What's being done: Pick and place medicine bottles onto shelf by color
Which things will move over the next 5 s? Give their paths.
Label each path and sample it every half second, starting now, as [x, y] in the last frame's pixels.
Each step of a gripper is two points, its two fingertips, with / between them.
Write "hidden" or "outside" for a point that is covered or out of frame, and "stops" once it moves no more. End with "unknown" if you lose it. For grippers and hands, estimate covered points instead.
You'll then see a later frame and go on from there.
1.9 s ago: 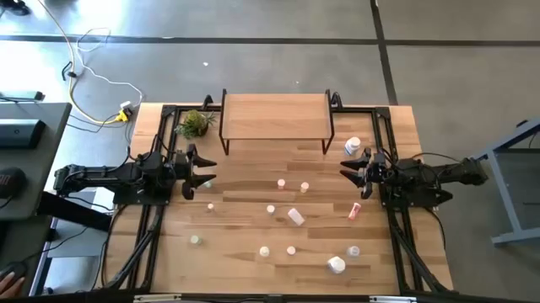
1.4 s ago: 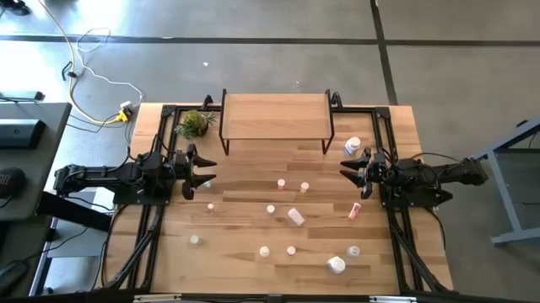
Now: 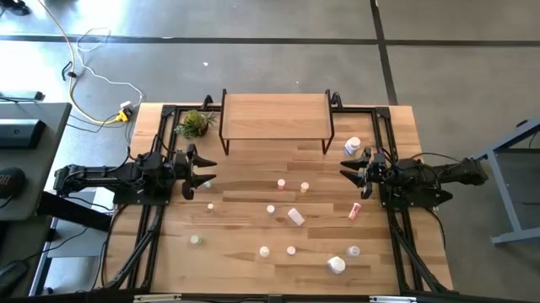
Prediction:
robot's left gripper: [218, 166]/[217, 176] [218, 166]/[217, 173] [218, 165]/[217, 172] [215, 161]/[213, 169] [209, 159]/[210, 171] [212, 168]/[216, 178] [200, 165]/[209, 173] [195, 172]/[206, 178] [198, 177]/[208, 183] [201, 178]/[211, 185] [203, 178]/[210, 183]

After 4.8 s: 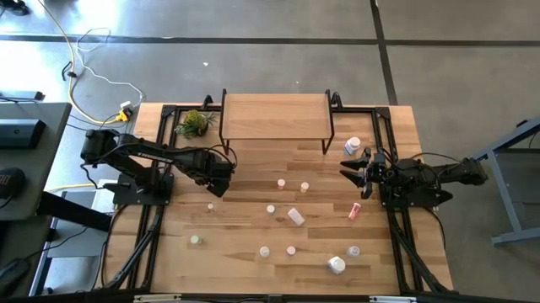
robot's left gripper: [202, 178]/[211, 184] [204, 180]/[209, 183] [206, 184]/[209, 187] [219, 160]/[223, 163] [222, 94]/[226, 97] [226, 72]/[230, 73] [233, 99]/[237, 101] [235, 111]/[239, 114] [239, 116]/[243, 119] stops

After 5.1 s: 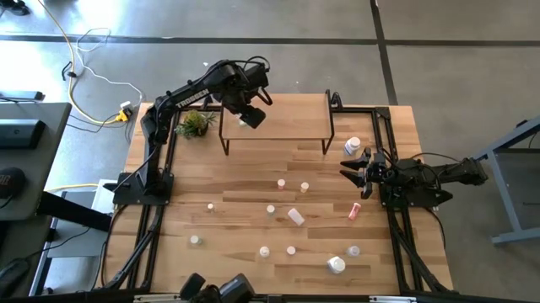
robot's left gripper: [239, 114]/[245, 119] [246, 104]/[253, 109] [255, 123]/[260, 129] [260, 152]/[262, 159] [262, 168]/[264, 173] [270, 190]/[271, 192] [257, 186]/[258, 187] [240, 179]/[241, 180] [225, 176]/[226, 178] [224, 180]/[224, 182] [224, 180]/[224, 186]
robot's right gripper: [339, 171]/[340, 164] [339, 171]/[340, 164] [339, 171]/[340, 164] [342, 167]/[341, 161] [355, 157]/[353, 150] [355, 151]/[355, 144] [340, 157]/[342, 150] [326, 162]/[329, 153] [315, 169]/[319, 160] [308, 185]/[311, 175] [306, 190]/[309, 181]

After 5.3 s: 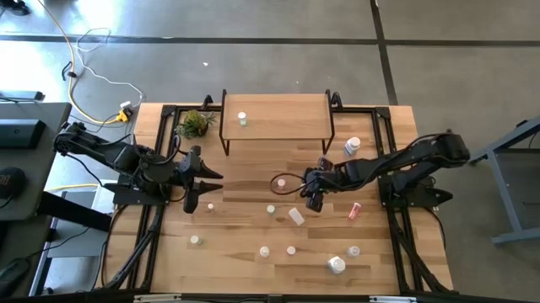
yellow bottle with white cap: [305, 187] hidden hidden hidden hidden hidden [290, 157] [291, 133] hidden hidden hidden
robot's left gripper: [224, 179]/[224, 186] [222, 179]/[222, 186] [222, 179]/[222, 186] [221, 179]/[221, 186] [221, 179]/[221, 186] [221, 179]/[221, 186] [223, 167]/[224, 173] [224, 159]/[226, 165] [224, 154]/[226, 160] stops
robot's right gripper: [303, 192]/[306, 182] [303, 189]/[306, 180] [302, 190]/[305, 181] [302, 191]/[305, 183] [303, 190]/[305, 185] [294, 187]/[296, 182] [287, 156]/[290, 151] [297, 114]/[300, 110] [316, 94]/[321, 91] [312, 101]/[316, 98] [312, 103]/[315, 100]

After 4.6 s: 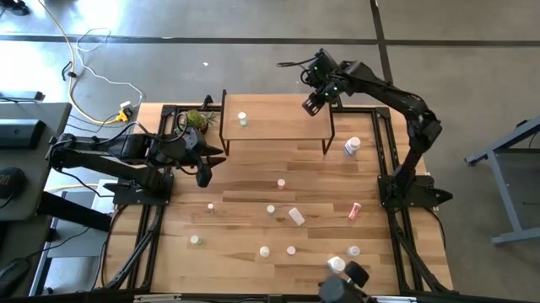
robot's left gripper: [224, 152]/[226, 158] [224, 152]/[226, 158] [224, 152]/[226, 158] [222, 149]/[226, 157] [223, 149]/[227, 156] [221, 148]/[227, 155] [218, 165]/[224, 174] [214, 192]/[220, 200] [210, 200]/[219, 206] [208, 201]/[219, 206] [206, 204]/[216, 209]
robot's right gripper: [312, 102]/[315, 99] [312, 104]/[316, 100] [313, 104]/[319, 97] [314, 102]/[320, 95] [313, 99]/[319, 91] [312, 90]/[319, 82] [313, 84]/[320, 76] [313, 83]/[320, 76] [313, 85]/[321, 77] stops

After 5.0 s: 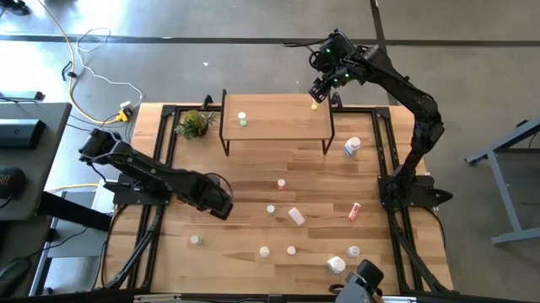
robot's left gripper: [206, 204]/[216, 209] [208, 205]/[214, 208] [209, 206]/[212, 207] [211, 201]/[214, 203] [222, 167]/[225, 168] [219, 107]/[222, 108] [220, 81]/[223, 82] [227, 104]/[230, 106] [228, 120]/[230, 121] [228, 127]/[230, 129] [228, 127]/[230, 128]

